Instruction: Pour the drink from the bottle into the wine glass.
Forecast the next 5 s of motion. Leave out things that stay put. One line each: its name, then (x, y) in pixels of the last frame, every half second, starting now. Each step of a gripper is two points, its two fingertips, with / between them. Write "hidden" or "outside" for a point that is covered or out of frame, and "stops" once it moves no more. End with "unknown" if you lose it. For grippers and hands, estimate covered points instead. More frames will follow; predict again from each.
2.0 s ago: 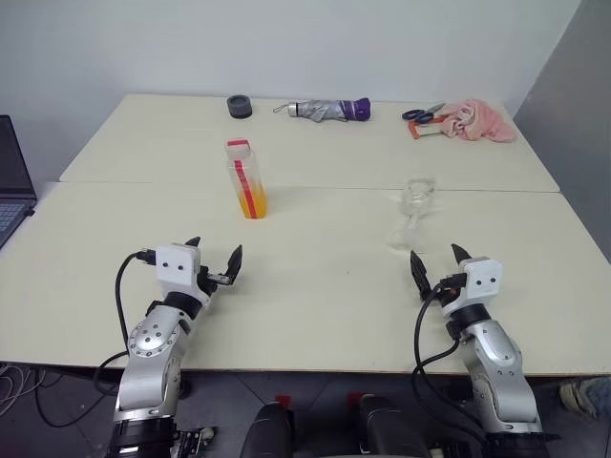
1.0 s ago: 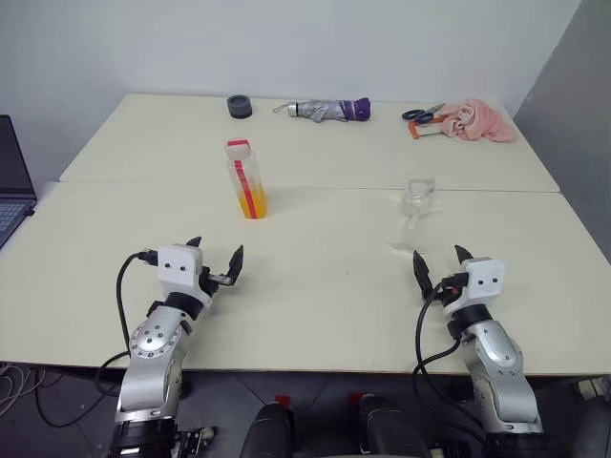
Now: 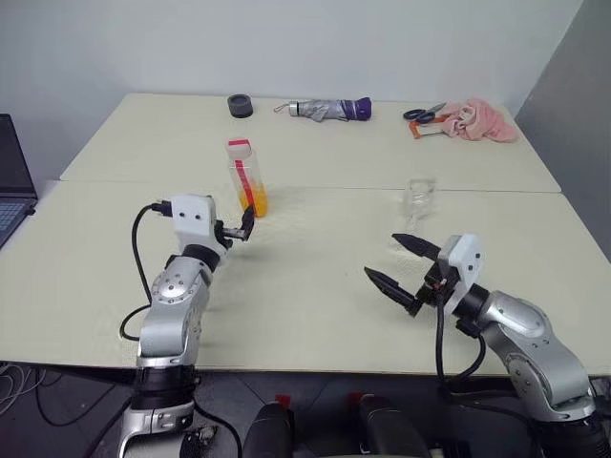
clear bottle with orange drink: (248, 183) (248, 183) (248, 183) (248, 183) (248, 183) (255, 184) (265, 186) (318, 232) (346, 258) stops
bottle cap with red stripe: (239, 148) (239, 148) (239, 148) (239, 148) (239, 148) (245, 149) (256, 150) (318, 199) (352, 228) stops
left gripper: (209, 196)/(252, 204) (219, 177)/(261, 179) (223, 163)/(266, 166) (224, 158)/(267, 160) (230, 152)/(260, 153) (238, 151)/(266, 154) (249, 152)/(277, 157) (329, 198)/(341, 219) (366, 226)/(369, 256) stops
right gripper: (364, 267)/(391, 235) (351, 259)/(377, 222) (349, 248)/(375, 211) (347, 245)/(373, 208) (347, 245)/(372, 208) (346, 244)/(372, 207) (346, 243)/(371, 206) (355, 246)/(380, 206) (345, 238)/(373, 197) (332, 239)/(360, 198) (333, 232)/(346, 209)

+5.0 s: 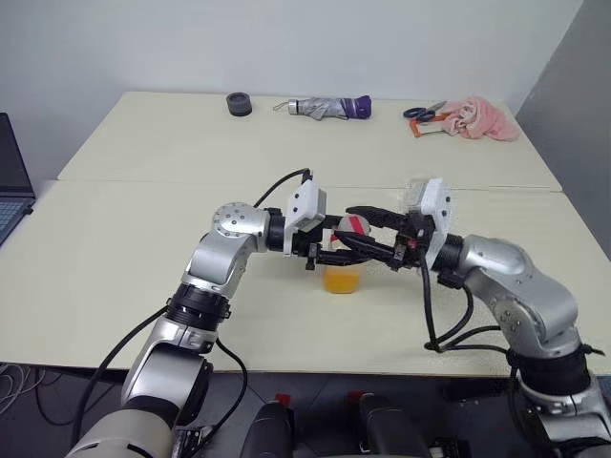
bottle cap with red stripe: (353, 228) (353, 226) (357, 219) (359, 217) (360, 223) (353, 222) stops
left gripper: (368, 227)/(370, 258) (371, 226)/(373, 255) (375, 221)/(373, 252) (376, 219)/(374, 250) (380, 227)/(378, 257) (371, 225)/(369, 255) stops
right gripper: (333, 232)/(346, 209) (347, 236)/(361, 195) (331, 226)/(367, 192) (335, 218)/(359, 197) (339, 238)/(347, 207) (346, 250)/(351, 203) (341, 230)/(367, 195) (338, 219)/(373, 191) (337, 227)/(358, 199) (337, 234)/(343, 207) (352, 239)/(363, 199)

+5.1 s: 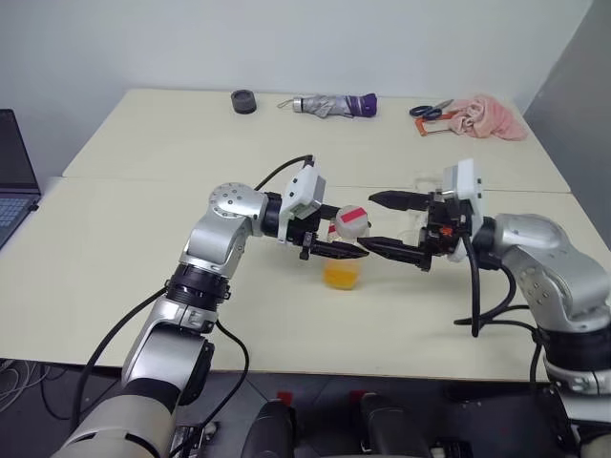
right gripper: (356, 239)/(368, 197) (331, 236)/(356, 195) (338, 226)/(366, 188) (351, 231)/(379, 194) (359, 234)/(386, 196) (334, 233)/(361, 191) (337, 228)/(364, 189) (343, 234)/(370, 195) (342, 237)/(367, 198) (340, 238)/(365, 197) (339, 238)/(363, 196)

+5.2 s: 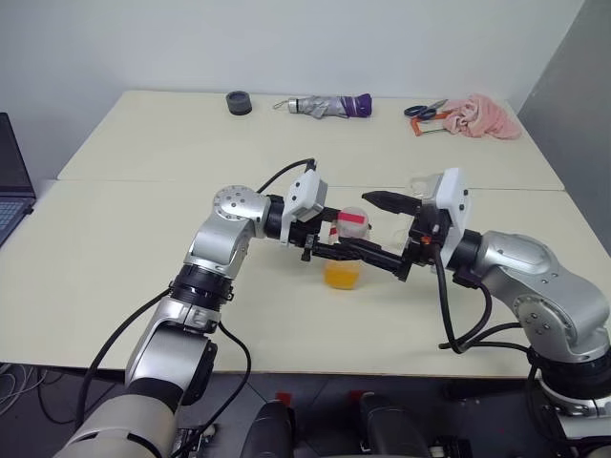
clear bottle with orange drink: (347, 251) (347, 250) (348, 250) (351, 250) (348, 251) (347, 250) (343, 244) (307, 209) (216, 179) stops
bottle cap with red stripe: (352, 221) (352, 221) (355, 220) (362, 216) (373, 206) (426, 244) (456, 283) (451, 291) hidden hidden hidden
left gripper: (371, 226)/(369, 256) (371, 226)/(370, 255) (373, 225)/(373, 254) (376, 224)/(376, 254) (373, 225)/(373, 255) (371, 225)/(371, 254) (366, 217)/(368, 245) (317, 174)/(330, 198) (201, 146)/(229, 153) (200, 149)/(228, 155) (194, 157)/(234, 162)
right gripper: (338, 239)/(362, 196) (336, 231)/(353, 199) (340, 223)/(353, 201) (349, 220)/(362, 198) (359, 211)/(373, 188) (413, 245)/(429, 229) (441, 278)/(466, 261) (366, 256)/(389, 215) (280, 244)/(300, 203) (265, 239)/(285, 198) (269, 241)/(290, 200)

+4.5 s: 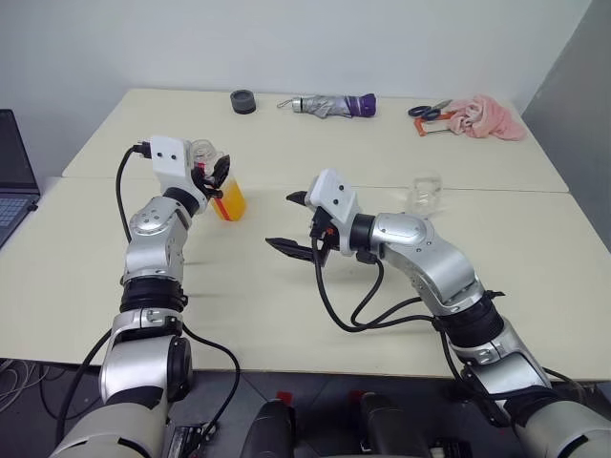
clear wine glass: (413, 215) (413, 215) (413, 215) (413, 215) (413, 215) (413, 215) (412, 211) (409, 202) (405, 193) (395, 177) (385, 172)
left gripper: (200, 149)/(228, 155) (194, 157)/(234, 162) (194, 172)/(238, 177) (194, 194)/(237, 200) (214, 214)/(253, 228) (258, 232)/(281, 264) (285, 241)/(297, 283) (288, 241)/(300, 284) (291, 241)/(303, 285) (289, 241)/(300, 283) (284, 239)/(294, 280)
right gripper: (265, 239)/(285, 198) (269, 241)/(290, 200) (276, 247)/(298, 207) (290, 259)/(310, 219) (335, 231)/(364, 201) (392, 203)/(408, 191) (406, 206)/(410, 202) (401, 204)/(405, 201) (396, 203)/(401, 200) (385, 196)/(390, 193) (375, 196)/(379, 193)

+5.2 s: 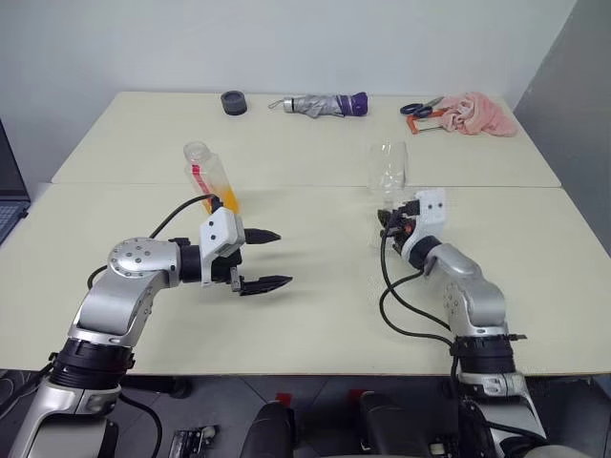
clear wine glass: (388, 191) (401, 220) (384, 221) (336, 200) (330, 200) (331, 200) (333, 200) (339, 200) stops
left gripper: (282, 238)/(293, 278) (283, 240)/(293, 281) (265, 225)/(285, 262) (236, 214)/(264, 246) (233, 209)/(262, 242) (235, 204)/(266, 236) (229, 212)/(262, 239) (188, 229)/(230, 239) (179, 205)/(221, 217) (187, 190)/(227, 202) (194, 177)/(233, 188)
right gripper: (377, 211)/(382, 209) (382, 239)/(388, 237) (366, 237)/(371, 237) (324, 216)/(329, 216) (314, 220)/(324, 217) (309, 238)/(337, 220) (333, 261)/(356, 237) (336, 285)/(358, 246) (331, 286)/(353, 245) (329, 286)/(351, 244) (327, 281)/(348, 238)

